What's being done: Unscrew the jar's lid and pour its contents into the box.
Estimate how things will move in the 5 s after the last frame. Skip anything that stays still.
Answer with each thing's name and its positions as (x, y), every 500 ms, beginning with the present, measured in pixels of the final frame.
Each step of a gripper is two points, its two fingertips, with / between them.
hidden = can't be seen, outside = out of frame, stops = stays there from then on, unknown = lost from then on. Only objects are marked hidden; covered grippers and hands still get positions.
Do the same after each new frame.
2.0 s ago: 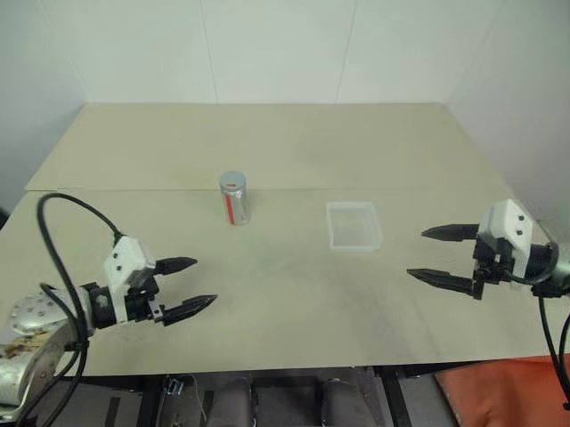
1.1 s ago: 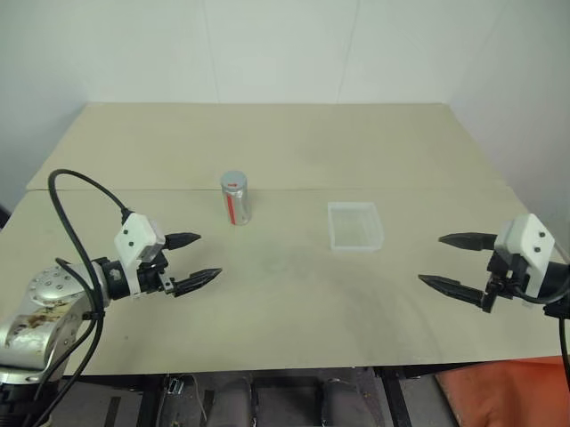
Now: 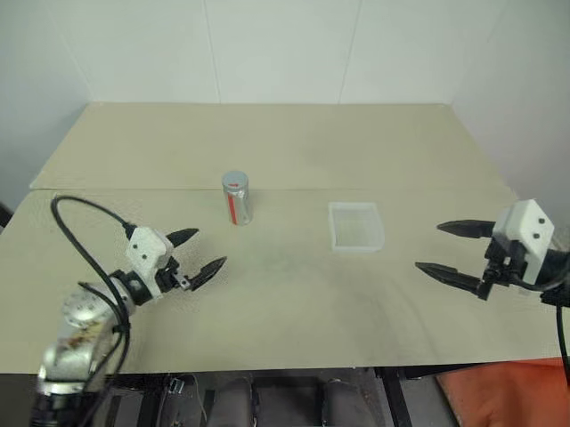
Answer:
silver jar with red stripe: (238, 202) (241, 201) (244, 201) (241, 201) (239, 201) (238, 201) (265, 207) (292, 213) (310, 217) stops
grey lid with red mark: (235, 181) (239, 180) (241, 181) (239, 181) (236, 181) (236, 181) (263, 184) (291, 187) (309, 191) stops
left gripper: (199, 230)/(227, 257) (195, 214)/(232, 229) (209, 201)/(245, 214) (219, 188)/(255, 201) (227, 184)/(259, 196) (229, 186)/(258, 195) (257, 192)/(284, 203) (285, 198)/(309, 211) (304, 203)/(326, 218) stops
right gripper: (436, 227)/(414, 263) (401, 234)/(382, 272) (397, 236)/(377, 273) (389, 238)/(369, 273) (387, 238)/(365, 272) (388, 236)/(365, 270) (364, 214)/(336, 247) (339, 193)/(308, 224) (324, 177)/(290, 205) (321, 173)/(286, 199) (316, 178)/(292, 199)

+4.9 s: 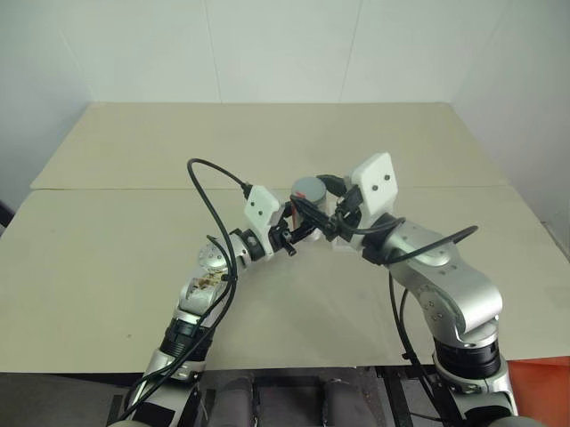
silver jar with red stripe: (309, 216) (312, 225) (318, 234) (313, 233) (312, 232) (316, 229) (320, 228) (322, 229) (322, 229) (319, 229) (325, 234)
grey lid with red mark: (309, 190) (314, 201) (320, 210) (315, 208) (313, 208) (317, 205) (321, 203) (323, 203) (323, 203) (321, 204) (329, 211)
left gripper: (303, 203)/(325, 218) (307, 210)/(328, 227) (314, 218)/(336, 237) (310, 216)/(331, 235) (308, 215)/(330, 234) (312, 212)/(334, 230) (315, 211)/(337, 228) (317, 212)/(338, 229) (317, 212)/(338, 229) (316, 212)/(336, 230) (322, 218)/(342, 236)
right gripper: (315, 176)/(290, 196) (318, 186)/(297, 211) (314, 193)/(311, 225) (304, 193)/(312, 225) (301, 194)/(312, 225) (319, 190)/(328, 230) (329, 177)/(318, 215) (331, 171)/(300, 202) (332, 179)/(299, 210) (325, 186)/(301, 210) (327, 193)/(313, 222)

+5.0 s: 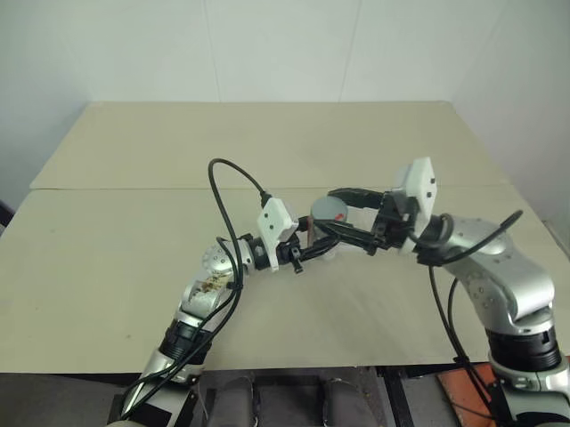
grey lid with red mark: (329, 211) (329, 209) (324, 206) (323, 207) stops
right gripper: (327, 193)/(313, 222) (315, 194)/(322, 226) (308, 187)/(319, 228) (318, 176)/(310, 215) (328, 165)/(300, 203) (319, 176)/(295, 213) (322, 178)/(297, 213) (342, 181)/(315, 214) (365, 186)/(337, 215) (342, 189)/(317, 227) (322, 181)/(298, 218)

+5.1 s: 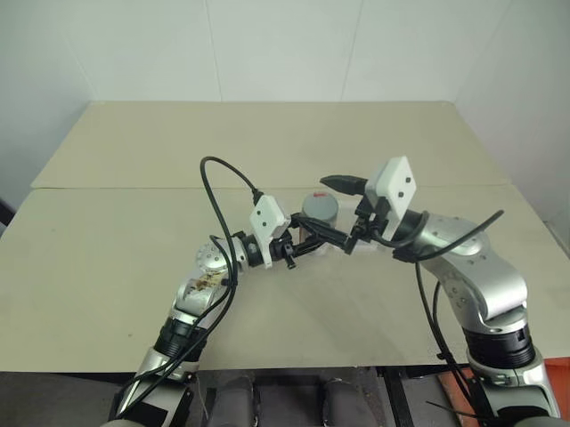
grey lid with red mark: (320, 206) (319, 208) (318, 208) (317, 210) (318, 211) (319, 211) (320, 210) (320, 210) (320, 209) (332, 204) (380, 202)
left gripper: (313, 214)/(332, 232) (313, 214)/(332, 232) (312, 214)/(332, 232) (310, 216)/(330, 234) (311, 217)/(331, 235) (313, 216)/(332, 234) (313, 216)/(332, 234) (313, 216)/(332, 234) (313, 217)/(333, 235) (312, 221)/(333, 240) (307, 225)/(326, 246)
right gripper: (319, 180)/(294, 216) (325, 183)/(301, 219) (337, 188)/(312, 224) (353, 189)/(326, 223) (349, 197)/(327, 236) (333, 189)/(311, 226) (322, 188)/(301, 221) (319, 191)/(302, 220) (318, 191)/(303, 219) (330, 185)/(315, 213) (379, 185)/(362, 210)

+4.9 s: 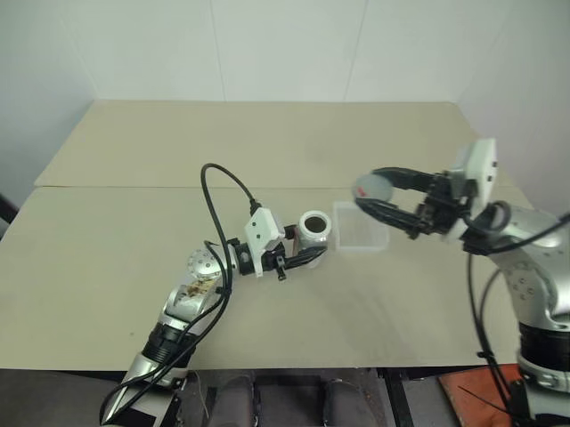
silver jar with red stripe: (312, 239) (307, 227) (308, 204) (322, 187) (343, 176) (353, 171) (346, 166) (313, 169) (276, 203) (268, 213) (264, 215)
grey lid with red mark: (372, 189) (409, 251) (422, 277) (423, 278) (426, 278) (427, 279) (429, 279) (425, 278) (424, 278) (421, 276) (417, 275)
left gripper: (308, 228)/(327, 248) (304, 216)/(322, 235) (305, 194)/(324, 213) (322, 177)/(335, 182) (348, 174)/(357, 163) (357, 174)/(366, 161) (350, 169)/(355, 149) (308, 162)/(326, 165) (267, 192)/(290, 201) (249, 217)/(272, 231) (230, 244)/(254, 266)
right gripper: (371, 172)/(354, 199) (410, 239)/(390, 251) (432, 251)/(403, 263) (429, 238)/(395, 259) (423, 238)/(389, 262) (423, 240)/(386, 261) (418, 239)/(381, 259) (408, 237)/(374, 260) (396, 239)/(365, 262) (393, 240)/(363, 263) (391, 242)/(361, 266)

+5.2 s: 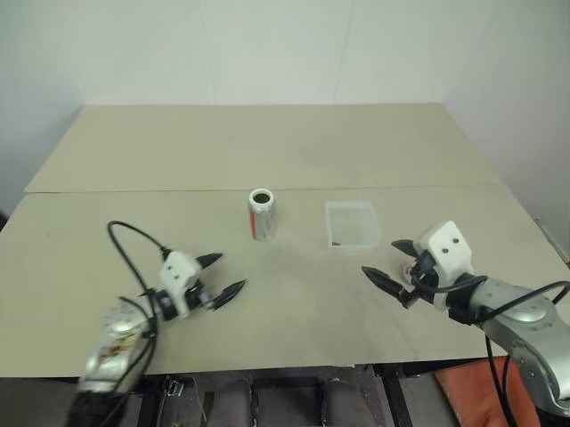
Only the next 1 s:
left gripper: (223, 254)/(247, 280) (197, 259)/(220, 287) (186, 255)/(211, 284)
right gripper: (390, 243)/(361, 267) (436, 246)/(411, 273) (489, 240)/(469, 272)

